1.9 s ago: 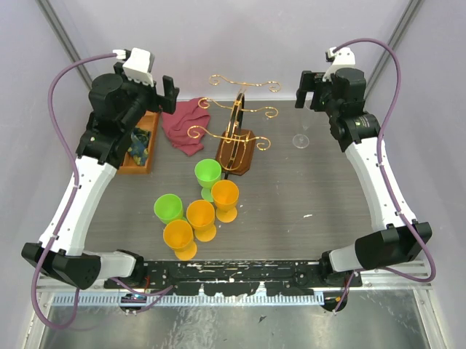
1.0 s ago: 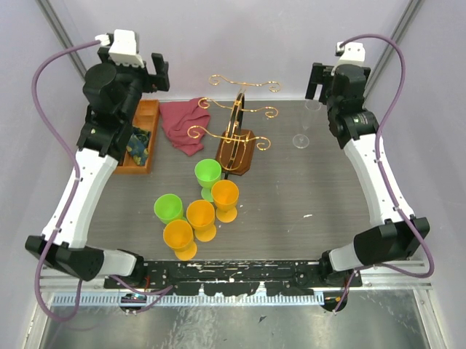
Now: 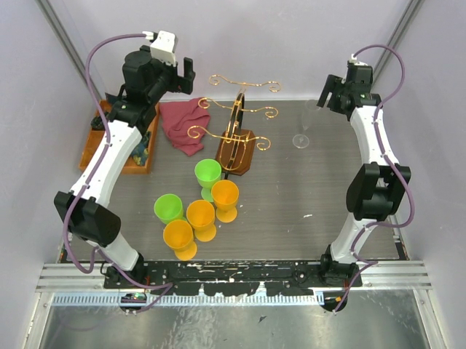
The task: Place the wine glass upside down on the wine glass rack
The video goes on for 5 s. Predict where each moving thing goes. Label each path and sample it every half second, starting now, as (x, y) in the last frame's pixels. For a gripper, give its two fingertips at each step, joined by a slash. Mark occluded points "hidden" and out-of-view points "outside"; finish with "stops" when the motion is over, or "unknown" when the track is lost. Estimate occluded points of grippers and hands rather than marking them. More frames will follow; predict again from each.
clear wine glass: (307, 124) (307, 124) (321, 100) (283, 58) (234, 53) (211, 58) (204, 60) (198, 60) (179, 47) (178, 87) (191, 103)
robot's left gripper: (167, 65)/(194, 73) (167, 66)/(194, 74) (176, 62)/(202, 66) (187, 42)/(193, 26) (205, 60)/(198, 40) (207, 59)/(203, 43) (205, 56)/(203, 47) (201, 55)/(200, 50) (177, 39)/(178, 36) (176, 68)/(179, 69) (193, 96)/(196, 98)
robot's right gripper: (320, 103)/(341, 109) (319, 110)/(330, 113) (334, 99)/(336, 99) (335, 45)/(337, 45) (254, 62)/(257, 61) (228, 61)/(231, 60) (222, 66)/(224, 65) (218, 71)/(224, 67) (218, 76)/(245, 63) (245, 75)/(275, 66) (253, 83)/(284, 72)

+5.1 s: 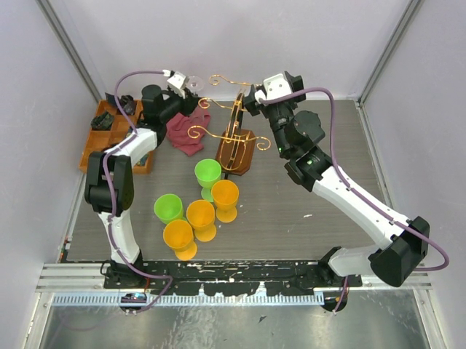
clear wine glass: (195, 104) (202, 105) (209, 109) (216, 114) (216, 114) (213, 110) (208, 108) (206, 111) (211, 112) stops
gold wine glass rack with wooden base: (236, 131) (237, 131) (240, 133) (247, 135) stops
robot's left gripper: (197, 95)/(200, 97) (208, 95)/(211, 97) (213, 100)/(215, 101) (220, 113)/(223, 114) (219, 107)/(222, 109) (216, 100)/(219, 101) (209, 97)/(212, 98) (205, 105)/(207, 106) (214, 106)/(217, 107) (209, 109)/(220, 115) (191, 113)/(204, 118)
robot's right gripper: (253, 85)/(284, 72) (249, 89)/(278, 75) (252, 91)/(281, 77) (253, 97)/(282, 84) (256, 98)/(286, 85) (256, 99)/(286, 87) (251, 104)/(278, 91) (249, 105)/(277, 91) (250, 105)/(277, 92) (250, 107)/(279, 94) (255, 88)/(288, 76)

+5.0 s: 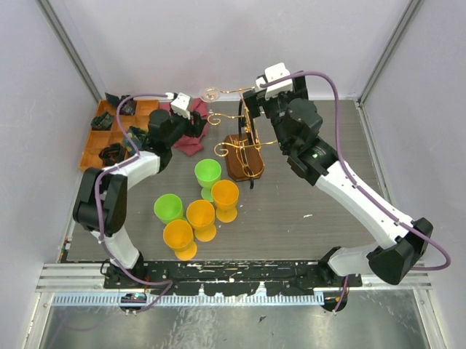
green plastic goblet: (208, 179) (208, 179) (208, 179) (207, 178) (206, 178) (204, 175) (184, 154) (153, 121) (152, 80) (159, 59) (176, 59)
robot's left gripper: (193, 113)/(206, 119) (177, 120)/(191, 126) (184, 144)/(197, 151) (191, 154)/(203, 162) (197, 162)/(202, 166) (198, 164)/(198, 164) (167, 143)/(167, 143) (136, 114)/(136, 114) (131, 74)/(131, 74) (144, 58)/(144, 58) (154, 63)/(154, 63)
robot's right gripper: (254, 90)/(287, 77) (260, 95)/(292, 83) (253, 98)/(285, 87) (253, 98)/(285, 88) (257, 98)/(289, 89) (256, 99)/(287, 90) (244, 99)/(274, 88) (242, 86)/(274, 79) (239, 85)/(271, 81) (251, 61)/(275, 65) (240, 48)/(249, 57)

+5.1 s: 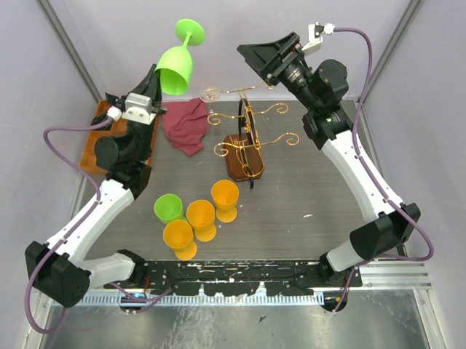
green plastic goblet: (178, 60) (188, 61) (194, 62) (199, 63) (201, 64) (203, 64) (204, 63) (219, 61) (251, 56) (310, 55) (314, 101)
robot's left gripper: (157, 64)/(157, 64) (167, 65)/(167, 65) (170, 66)/(170, 66) (178, 66)/(178, 66) (179, 66)/(179, 66) (182, 67)/(182, 67) (182, 68)/(186, 70) (185, 84)/(193, 88) (182, 103)/(197, 112) (182, 106)/(197, 115) (182, 104)/(195, 110)
robot's right gripper: (239, 47)/(246, 58) (226, 49)/(227, 62) (212, 44)/(211, 55) (206, 46)/(205, 57) (206, 45)/(204, 52) (206, 46)/(204, 50) (206, 44)/(206, 46) (215, 44)/(215, 45) (255, 33)/(256, 35) (331, 35)/(334, 36) (313, 87)/(316, 86)

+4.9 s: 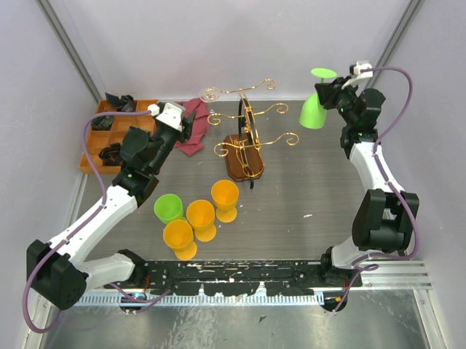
green plastic goblet: (316, 101) (303, 102) (292, 103) (281, 105) (274, 104) (271, 101) (267, 99) (272, 100) (272, 104) stops
robot's left gripper: (183, 104)/(196, 110) (179, 103)/(192, 109) (173, 102)/(186, 107) (173, 102)/(186, 107) (173, 102)/(186, 107) (175, 103)/(187, 108) (174, 102)/(187, 107) (173, 102)/(186, 107) (173, 102)/(186, 107) (171, 102)/(187, 108) (167, 101)/(185, 107)
robot's right gripper: (316, 84)/(319, 84) (300, 90)/(302, 89) (292, 95)/(293, 93) (277, 98)/(279, 96) (268, 95)/(269, 93) (261, 95)/(262, 93) (262, 89)/(264, 87) (269, 91)/(271, 89) (268, 95)/(269, 93) (264, 96)/(266, 94) (268, 103)/(275, 98)

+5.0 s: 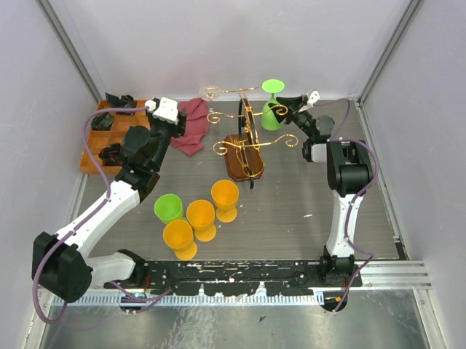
orange plastic goblet: (225, 200) (225, 200) (225, 200) (225, 200) (225, 200) (225, 200) (225, 200) (228, 201) (243, 195) (246, 166) (222, 131)
robot's left gripper: (166, 101)/(184, 107) (158, 99)/(178, 104) (148, 102)/(172, 105) (155, 112)/(182, 114) (160, 117)/(185, 120) (161, 120)/(186, 121) (159, 120)/(185, 122) (159, 121)/(185, 123) (158, 120)/(184, 122) (139, 98)/(167, 93) (119, 98)/(145, 83)
robot's right gripper: (270, 104)/(276, 98) (293, 113)/(300, 109) (316, 85)/(330, 82) (277, 112)/(292, 107) (241, 156)/(255, 151) (228, 185)/(243, 180) (230, 195)/(244, 191) (240, 194)/(242, 194) (257, 184)/(257, 184) (262, 156)/(262, 156) (236, 112)/(236, 112)

